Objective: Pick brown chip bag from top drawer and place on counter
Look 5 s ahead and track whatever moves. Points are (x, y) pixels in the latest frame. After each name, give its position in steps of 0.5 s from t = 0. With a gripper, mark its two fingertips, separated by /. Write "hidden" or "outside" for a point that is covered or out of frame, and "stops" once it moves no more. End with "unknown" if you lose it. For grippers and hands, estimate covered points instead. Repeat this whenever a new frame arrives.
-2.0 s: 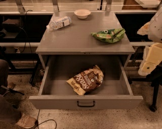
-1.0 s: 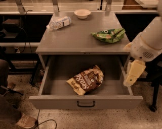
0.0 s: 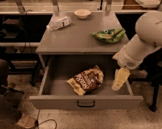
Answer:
brown chip bag: (87, 80) (87, 80) (87, 80) (87, 80) (87, 80) (87, 80) (87, 80) (87, 81) (88, 81) (94, 82) (100, 77)
robot gripper: (115, 89)/(113, 58) (107, 87)/(106, 58) (99, 85)/(99, 59) (93, 85)/(93, 60) (90, 87)/(91, 63) (88, 88)/(88, 64) (88, 88)/(87, 64) (91, 86)/(88, 66) (94, 83)/(91, 72) (99, 81)/(98, 74) (107, 74)/(107, 69)

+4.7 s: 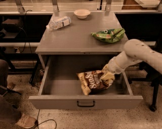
brown chip bag: (96, 81) (102, 74) (104, 69) (104, 65) (103, 58) (100, 49) (98, 41) (88, 32) (80, 28) (74, 28) (73, 30)
robot gripper: (101, 79)/(101, 73) (110, 71)/(110, 67) (113, 66)/(114, 61) (114, 61)/(115, 56) (113, 54)/(114, 49) (110, 46)/(112, 40) (108, 38)/(109, 32) (97, 28)/(99, 23) (87, 24)/(89, 20) (79, 24)/(81, 20) (77, 26)/(78, 21)

